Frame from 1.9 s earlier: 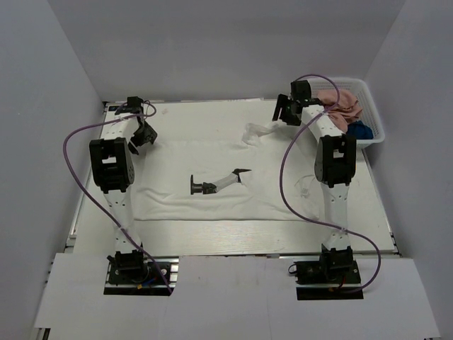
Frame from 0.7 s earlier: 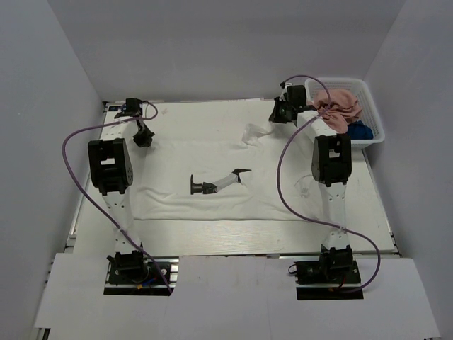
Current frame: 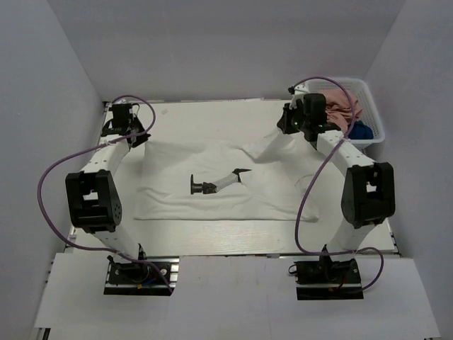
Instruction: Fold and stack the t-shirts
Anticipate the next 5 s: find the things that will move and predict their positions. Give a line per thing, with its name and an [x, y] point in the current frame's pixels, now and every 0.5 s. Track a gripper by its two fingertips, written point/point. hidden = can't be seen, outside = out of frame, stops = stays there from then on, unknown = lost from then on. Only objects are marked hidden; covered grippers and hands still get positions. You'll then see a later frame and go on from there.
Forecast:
white t-shirt: [226, 179] [226, 185] [226, 191] [226, 192] [226, 193] [226, 193] [226, 194] [226, 193] [226, 193] [226, 191] [235, 180]
robot's left gripper: [146, 138]/[146, 138] [143, 155]/[143, 155] [136, 167]/[136, 167] [134, 199]/[140, 190] [129, 186]/[141, 165] [153, 181]/[168, 164] [156, 199]/[175, 186] [181, 235]/[205, 230] [200, 205]/[225, 209] [209, 214]/[230, 224] [231, 191]/[253, 198]
robot's right gripper: [279, 123]/[279, 123] [294, 138]/[294, 138] [302, 157]/[302, 157] [308, 187]/[308, 187] [308, 206]/[311, 207] [282, 176]/[302, 181] [272, 171]/[291, 177] [243, 131]/[259, 130] [251, 141]/[270, 138] [249, 170]/[268, 169] [240, 135]/[258, 137]

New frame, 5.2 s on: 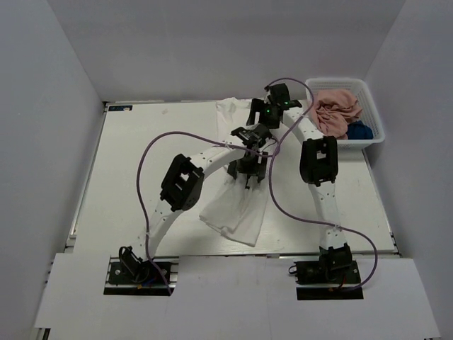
white t-shirt: [242, 172] [245, 169] [245, 169] [244, 171] [242, 174] [242, 171] [243, 157] [243, 148] stops
robot's left gripper: [236, 178]/[258, 181] [203, 187]/[227, 186] [195, 217]/[211, 214] [206, 226]/[206, 226] [204, 233]/[204, 233] [207, 224]/[207, 224] [219, 169]/[219, 169] [220, 146]/[220, 146] [221, 138]/[221, 138] [206, 136]/[227, 134] [196, 179]/[217, 176]
robot's right gripper: [247, 124]/[263, 126] [251, 122]/[269, 122] [253, 217]/[272, 216] [248, 241]/[267, 241] [251, 247]/[262, 248] [255, 237]/[255, 237] [258, 176]/[258, 176] [266, 157]/[266, 157] [268, 148]/[268, 148] [255, 147]/[273, 149] [257, 186]/[273, 190]

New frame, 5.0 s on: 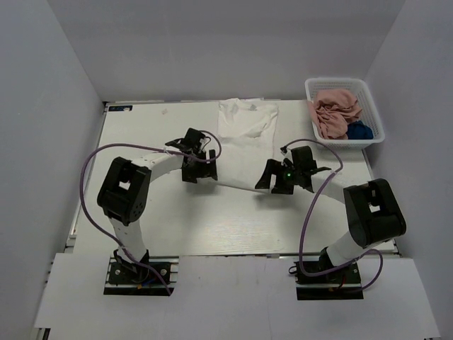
white t-shirt: [243, 146] [245, 146] [249, 155] [254, 171] [255, 171] [255, 171] [255, 171] [254, 172] [250, 178] [251, 167] [252, 162]
robot's left gripper: [197, 181]/[217, 178] [215, 185]/[215, 185] [217, 184]/[217, 184] [210, 197]/[224, 196] [213, 218]/[224, 217] [221, 216]/[221, 216] [209, 211]/[224, 211] [220, 211]/[220, 211] [220, 209]/[220, 209] [225, 168]/[225, 168] [224, 141]/[224, 141]
robot's right gripper: [256, 187]/[272, 190] [262, 192]/[262, 192] [267, 190]/[267, 190] [270, 203]/[270, 203] [273, 211]/[273, 211] [273, 213]/[273, 213] [274, 214]/[274, 214] [274, 214]/[274, 214] [277, 210]/[277, 210] [281, 177]/[281, 177] [287, 157]/[287, 157]

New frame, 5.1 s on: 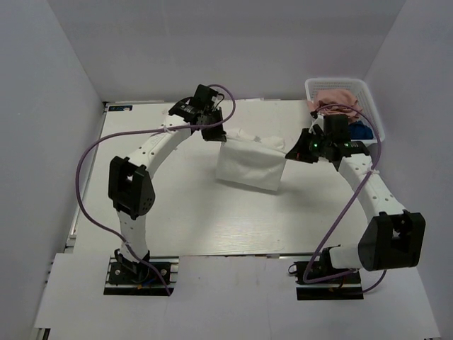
white t-shirt: [252, 161] [252, 158] [252, 156] [252, 156] [252, 155] [250, 153] [248, 149] [245, 145] [243, 146] [244, 146] [230, 143]
robot's left gripper: [225, 139]/[225, 139] [229, 127]/[229, 127] [220, 121]/[239, 118] [224, 118]/[242, 120] [235, 132]/[238, 133] [236, 132]/[236, 132] [231, 116]/[231, 116] [228, 113]/[228, 113] [213, 121]/[231, 120] [211, 132]/[230, 134] [220, 133]/[220, 133]
robot's right gripper: [287, 155]/[287, 155] [287, 146]/[287, 146] [279, 131]/[294, 137] [280, 132]/[296, 136] [281, 139]/[297, 144] [280, 139]/[280, 139] [277, 128]/[277, 128] [278, 128]/[278, 128] [268, 129]/[285, 133] [274, 132]/[291, 136] [280, 145]/[299, 149]

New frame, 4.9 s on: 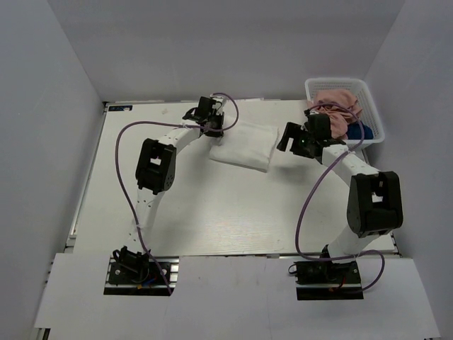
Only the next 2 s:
white t-shirt: [244, 145] [187, 134] [151, 125] [141, 123] [141, 123]
robot's left gripper: [222, 134]/[222, 134] [166, 122]/[166, 122] [125, 116]/[125, 116] [104, 112]/[123, 114] [104, 95]/[129, 88]
robot's right gripper: [279, 146]/[297, 151] [288, 147]/[308, 151] [289, 135]/[310, 138] [283, 140]/[303, 143] [289, 137]/[310, 141]

